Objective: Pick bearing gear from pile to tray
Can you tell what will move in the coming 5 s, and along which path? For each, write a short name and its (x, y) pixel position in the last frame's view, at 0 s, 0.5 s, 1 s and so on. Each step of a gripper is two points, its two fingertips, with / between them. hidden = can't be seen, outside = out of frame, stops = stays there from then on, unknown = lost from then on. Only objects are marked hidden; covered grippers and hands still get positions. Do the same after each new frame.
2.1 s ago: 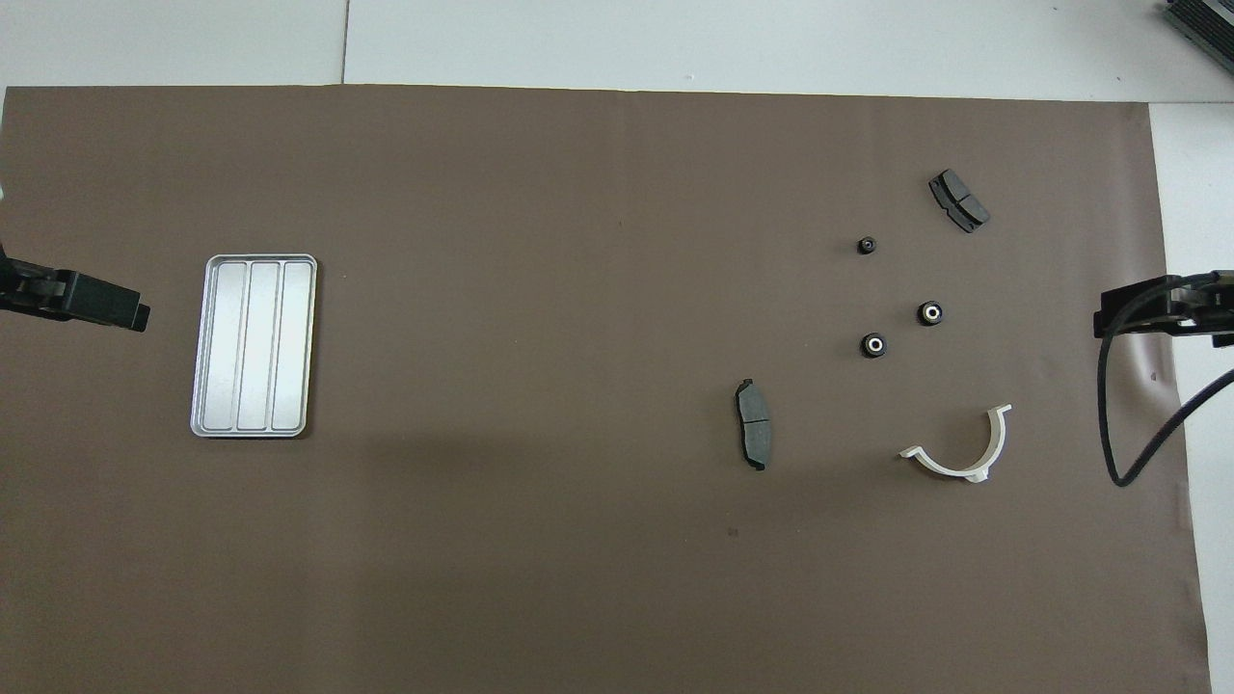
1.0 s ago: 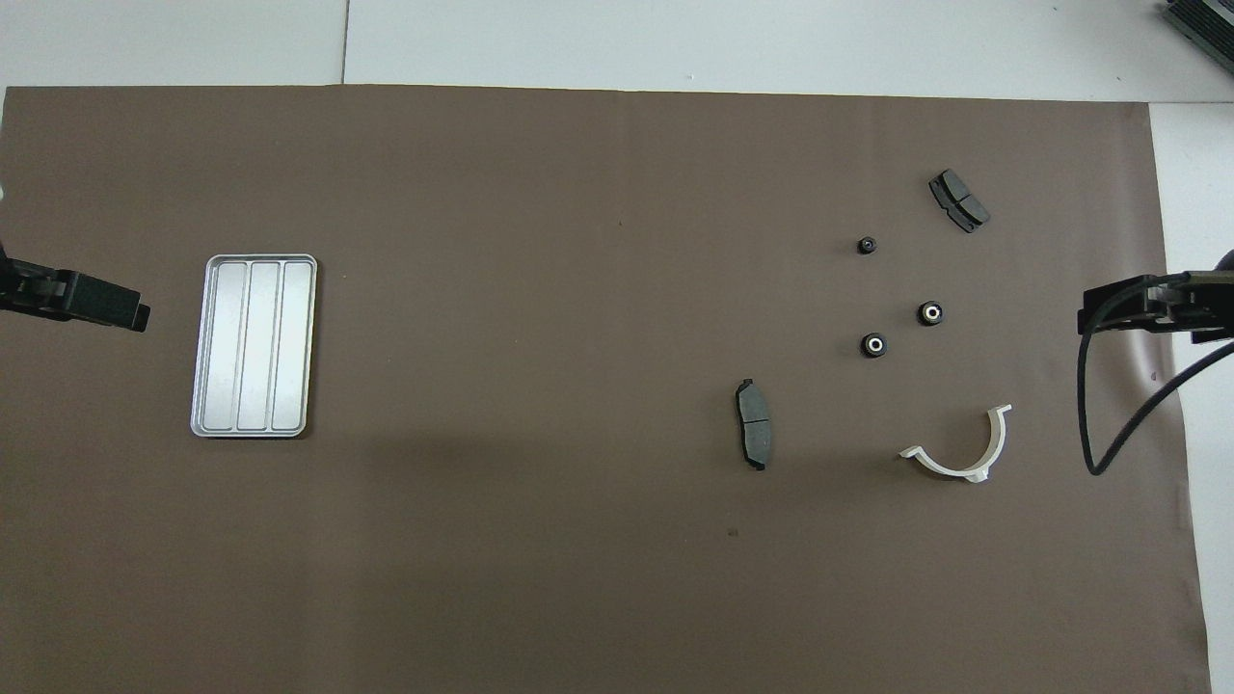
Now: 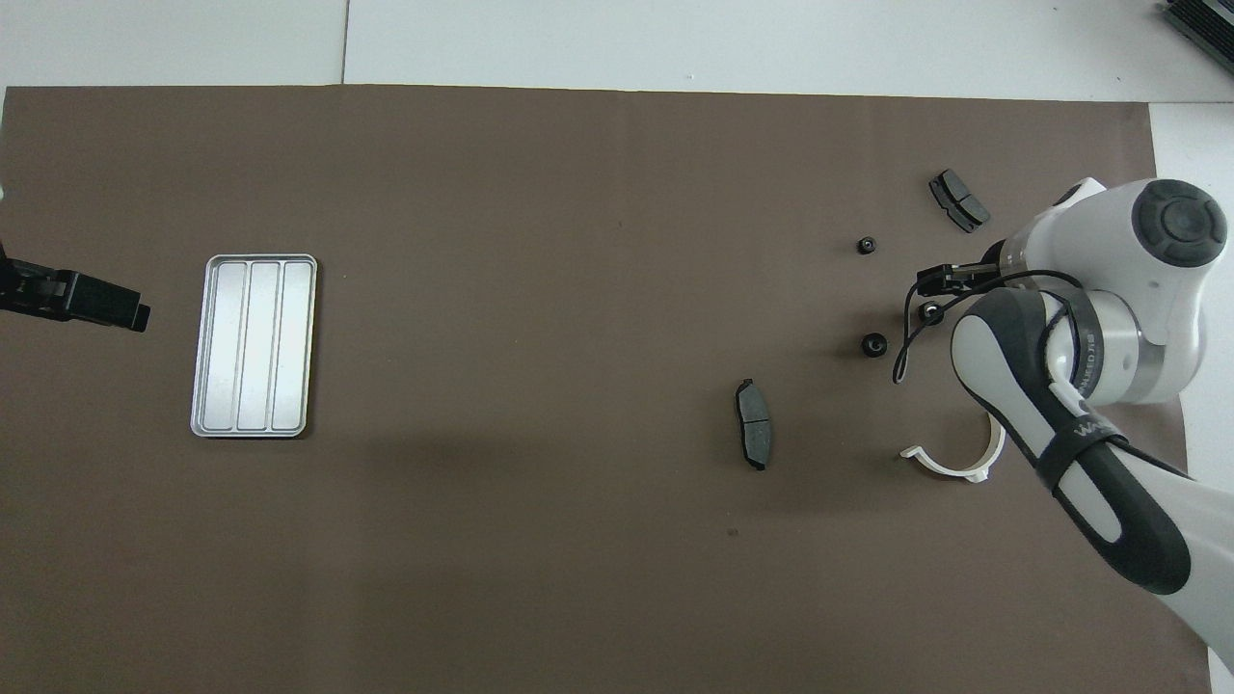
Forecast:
black bearing gear with silver center: (929, 312) (929, 312) (929, 312) (929, 312) (929, 312) (922, 299) (831, 280) (649, 281) hidden hidden (609, 307)
robot's left gripper: (134, 316)/(31, 301) (134, 316)/(31, 301) (134, 316)/(31, 301) (134, 316)/(31, 301) (134, 316)/(31, 301) (134, 316)/(31, 301) (134, 316)/(31, 301) (134, 316)/(31, 301) (134, 316)/(31, 301) (134, 317)/(31, 302) (195, 296)/(96, 275)
robot's right gripper: (999, 285)/(929, 287) (976, 307)/(912, 311) (956, 316)/(913, 320) (955, 316)/(914, 318) (951, 317)/(912, 318) (943, 313)/(919, 314) (876, 263)/(850, 258) (680, 292)/(654, 284) (619, 310)/(595, 303) (678, 303)/(611, 282) (878, 280)/(802, 276)

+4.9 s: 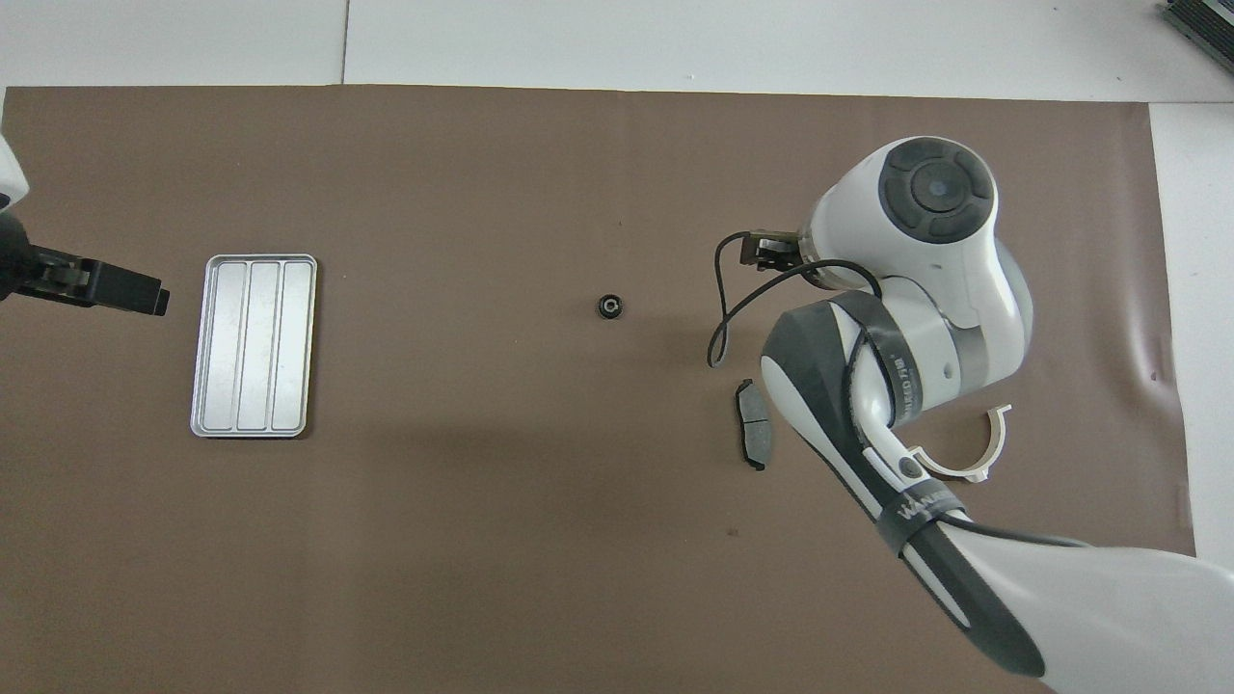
black bearing gear with silver center: (609, 307) (609, 307) (609, 307) hidden hidden hidden hidden hidden (490, 293) (353, 316) (256, 350)
black bearing gear with silver center: hidden (873, 345) (873, 345) (873, 345) (873, 343) (870, 311) (864, 282) (854, 249) (718, 259) hidden hidden
robot's left gripper: (154, 300)/(51, 283) (367, 290)/(278, 270) (514, 288)/(434, 273) (624, 293)/(554, 288) (645, 295)/(578, 297) (647, 299)/(583, 304) (629, 302)/(597, 305) (612, 293)/(588, 296) (490, 285)/(463, 285) (335, 313)/(307, 313) (248, 353)/(221, 353)
robot's right gripper: (838, 273)/(763, 261) (921, 302)/(854, 316) (906, 341)/(852, 356) (896, 345)/(858, 355) (886, 342)/(864, 348) (888, 315)/(863, 314) (889, 291)/(862, 288) (881, 262)/(852, 256) (756, 271)/(729, 264) (629, 302)/(604, 296) (627, 324)/(581, 313)

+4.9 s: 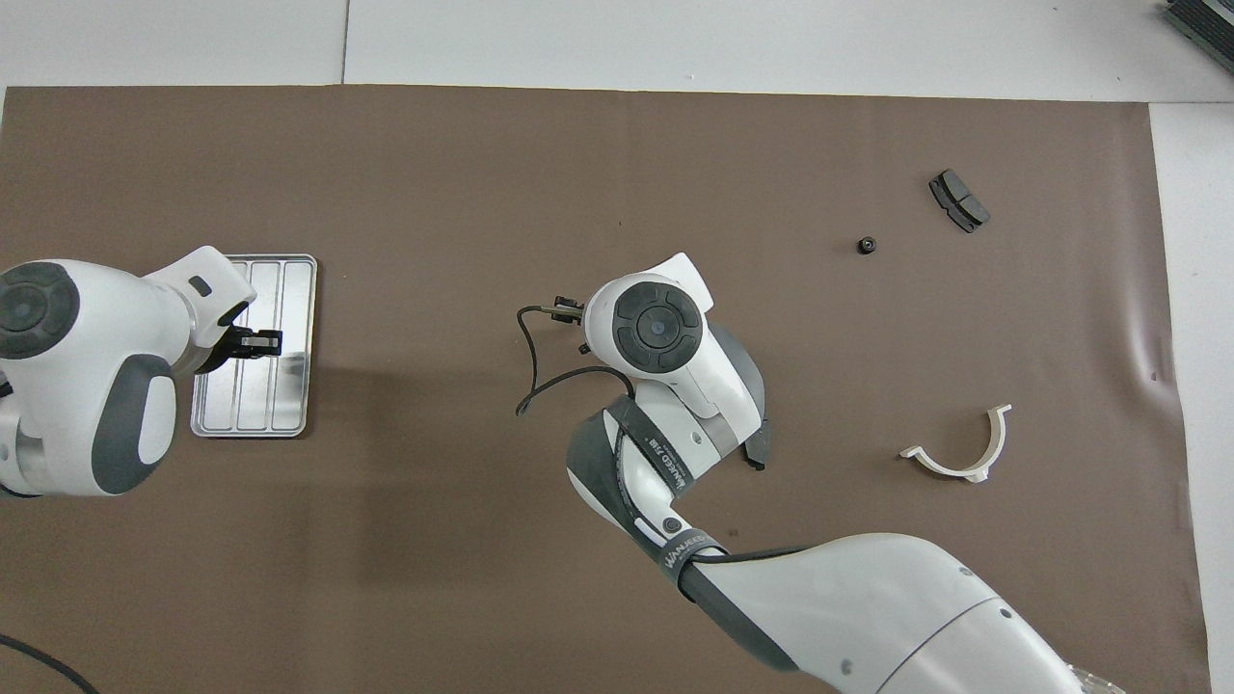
black bearing gear with silver center: (260, 343) (244, 373) (245, 379) (245, 380) hidden hidden (245, 380) stops
small black gear: (866, 245) hidden (866, 245) (866, 245) (866, 245) (866, 245) (866, 245) (866, 244) (868, 238) (894, 214) (825, 222)
robot's left gripper: (265, 344)/(237, 343) (243, 371)/(215, 371) (257, 360)/(186, 360) (328, 293)/(251, 285) (480, 278)/(405, 271) (587, 276)/(517, 272) (613, 271)/(544, 266) (640, 303)/(574, 298) (631, 313)/(575, 309) (616, 314)/(588, 313) (563, 284)/(539, 286)
robot's right gripper: (621, 322)/(587, 315) (729, 276)/(660, 253) (930, 225)/(856, 222) (932, 240)/(865, 242) (893, 242)/(857, 243) (886, 244)/(855, 245) (883, 247)/(855, 248) (878, 247)/(861, 248) (874, 243)/(858, 243) (910, 227)/(892, 225) (846, 236)/(827, 233)

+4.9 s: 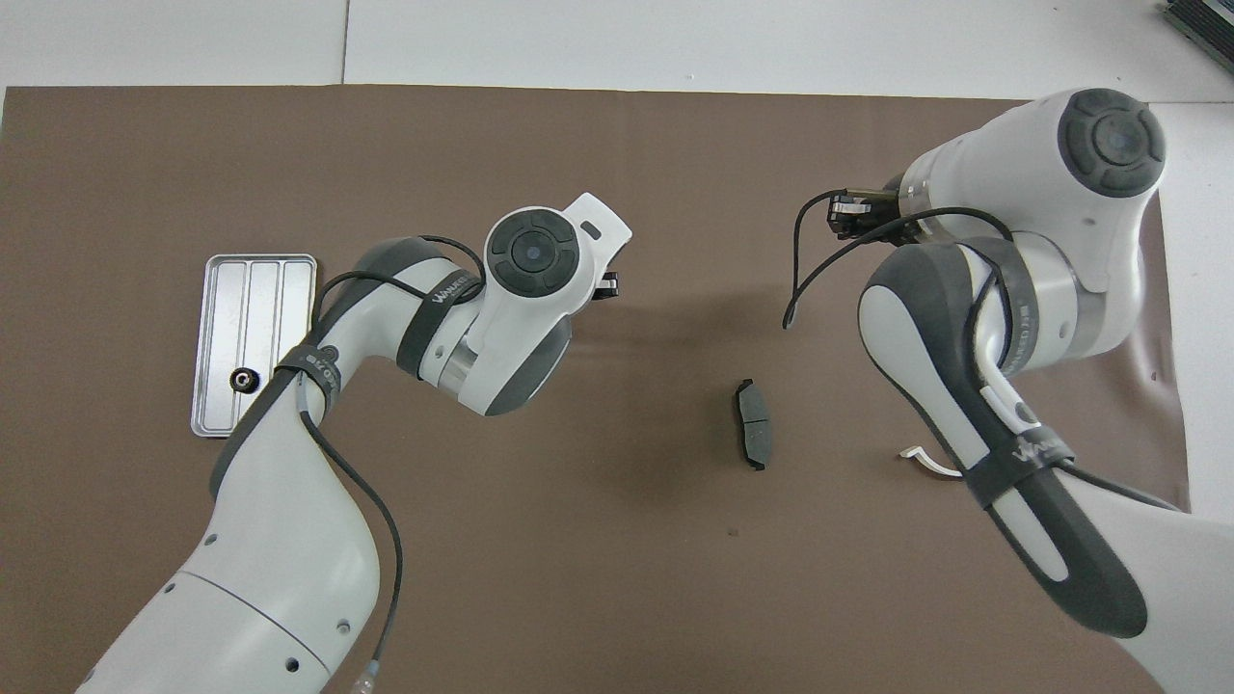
black bearing gear with silver center: hidden (416, 265) (301, 275) (237, 290) (241, 303) (241, 305) hidden (241, 305) stops
small black gear: (845, 218) (657, 258) hidden hidden (592, 295) (592, 295) (592, 295) (592, 295) (592, 295) hidden hidden
robot's left gripper: (575, 289)/(551, 290) (399, 268)/(373, 270) (259, 263)/(232, 268) (237, 288)/(212, 293) (255, 294)/(222, 301) (264, 260)/(190, 272) (410, 264)/(335, 259) (553, 270)/(483, 265) (603, 266)/(536, 263) (623, 297)/(563, 294) (607, 292)/(571, 291)
robot's right gripper: (861, 234)/(843, 231) (681, 273)/(663, 268) (606, 306)/(590, 301) (650, 275)/(595, 261) (861, 226)/(787, 210) (1012, 241)/(931, 228) (1130, 273)/(1037, 260) (1211, 325)/(1105, 316) (1198, 334)/(1093, 326) stops

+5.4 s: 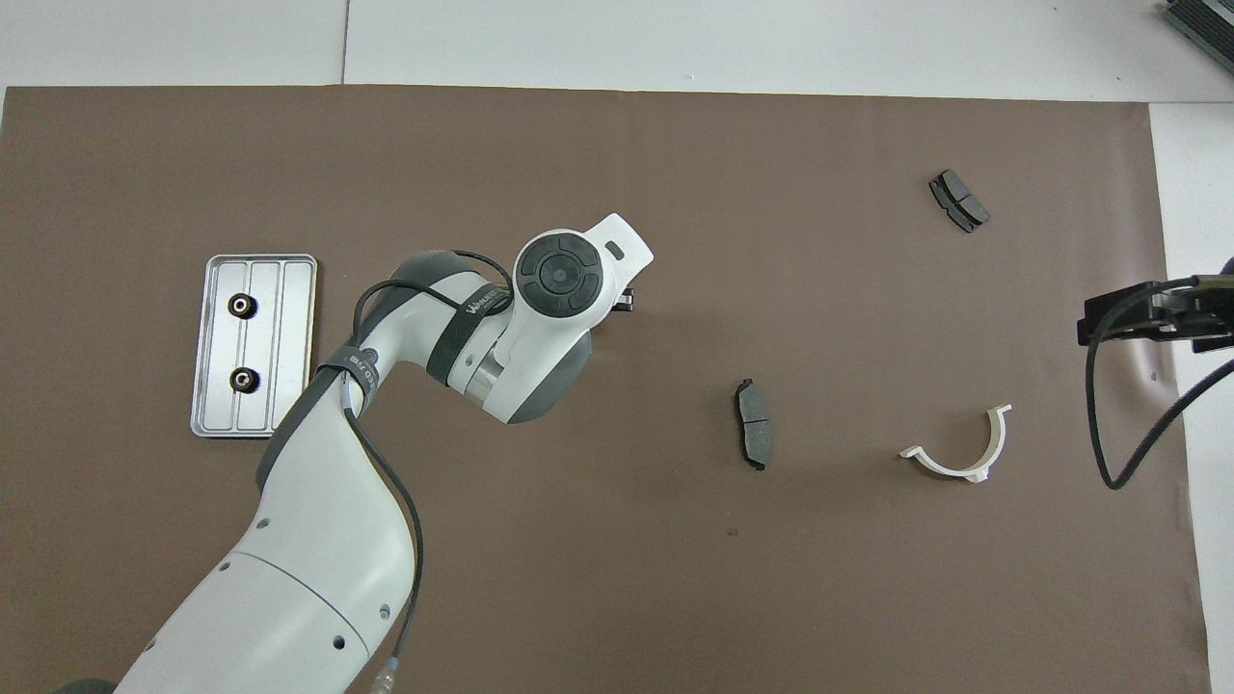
small black gear: hidden (532, 291) (342, 299) (290, 319) (272, 333) stops
robot's left gripper: (589, 297)/(573, 296) (507, 292)/(490, 292) (325, 305)/(306, 305) (278, 323)/(260, 326) (297, 325)/(241, 332) (259, 325)/(181, 320) (193, 297)/(99, 290) (158, 272)/(55, 267) (172, 284)/(71, 277) (179, 301)/(78, 291) (162, 306)/(61, 298)

